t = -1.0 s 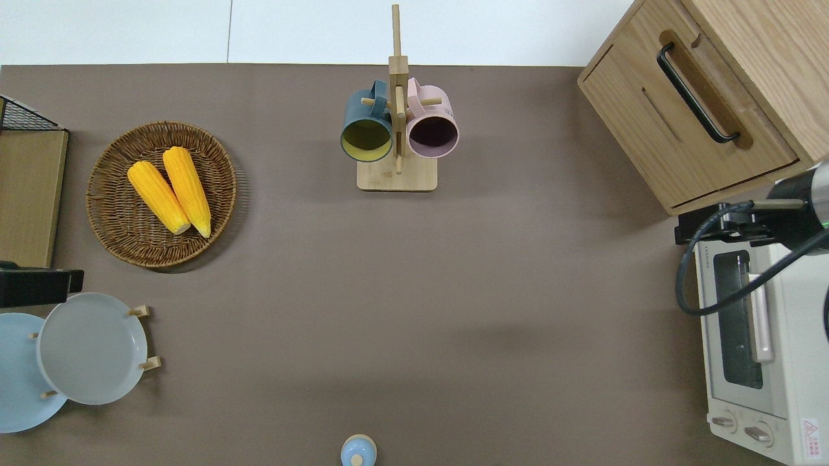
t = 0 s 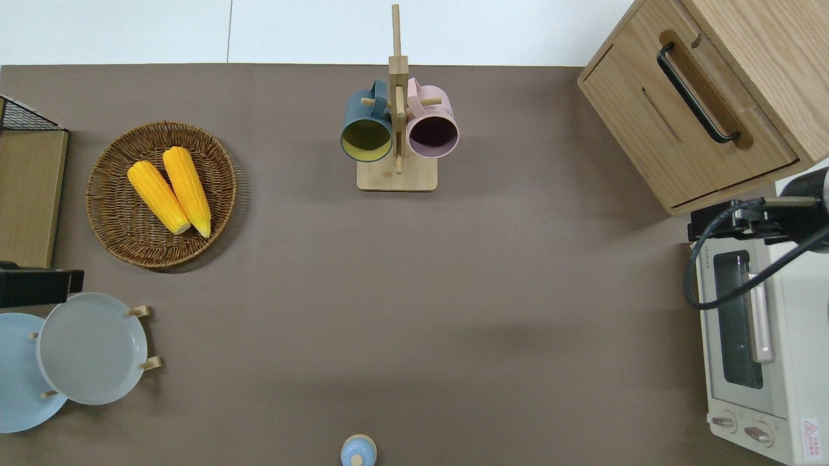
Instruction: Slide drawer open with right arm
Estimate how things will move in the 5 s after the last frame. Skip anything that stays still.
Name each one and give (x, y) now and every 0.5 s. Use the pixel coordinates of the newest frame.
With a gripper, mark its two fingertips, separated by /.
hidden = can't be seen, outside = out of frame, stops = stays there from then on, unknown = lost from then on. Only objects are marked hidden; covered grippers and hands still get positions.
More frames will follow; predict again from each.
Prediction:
wooden drawer with black handle: (789, 45) (789, 45) (789, 45) (789, 45) (789, 45) (789, 45) (789, 45) (789, 45) (789, 45) (782, 49) (740, 74)
small green carton: hidden hidden hidden hidden hidden hidden hidden hidden hidden (749, 88) (712, 110)
robot's right gripper: (769, 237)/(698, 233) (781, 224)/(700, 231) (769, 190)/(687, 212) (737, 166)/(666, 193) (737, 116)/(677, 151) (717, 83)/(675, 123) (711, 76)/(677, 110) (726, 78)/(689, 109) (719, 82)/(693, 104) (709, 90)/(702, 96) (658, 120)/(652, 126)

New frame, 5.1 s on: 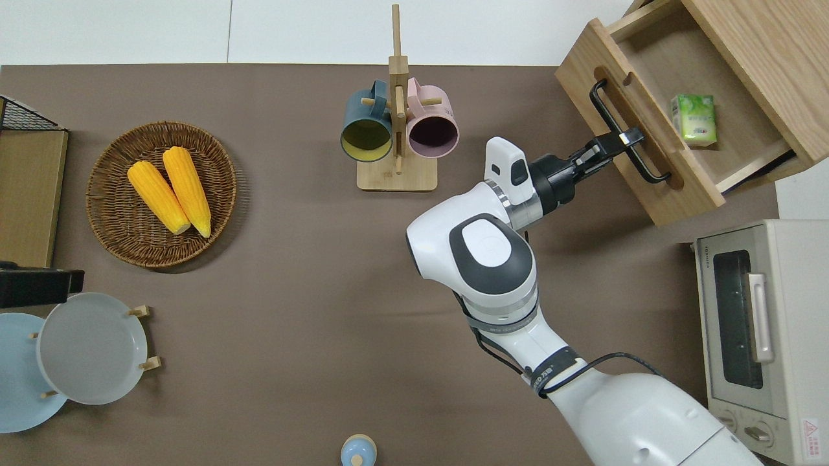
wooden drawer with black handle: (721, 85) (662, 122) (642, 135) stops
small green carton: (694, 120) (639, 155) (619, 168) stops
robot's right gripper: (640, 131)/(634, 136) (576, 172)/(572, 177) (557, 187)/(553, 191) (528, 201)/(519, 213) (526, 202)/(513, 219) (526, 211)/(497, 230) (554, 226)/(498, 243) (612, 243)/(539, 250) (674, 257)/(590, 258) (748, 257)/(668, 256) (759, 244)/(687, 239)

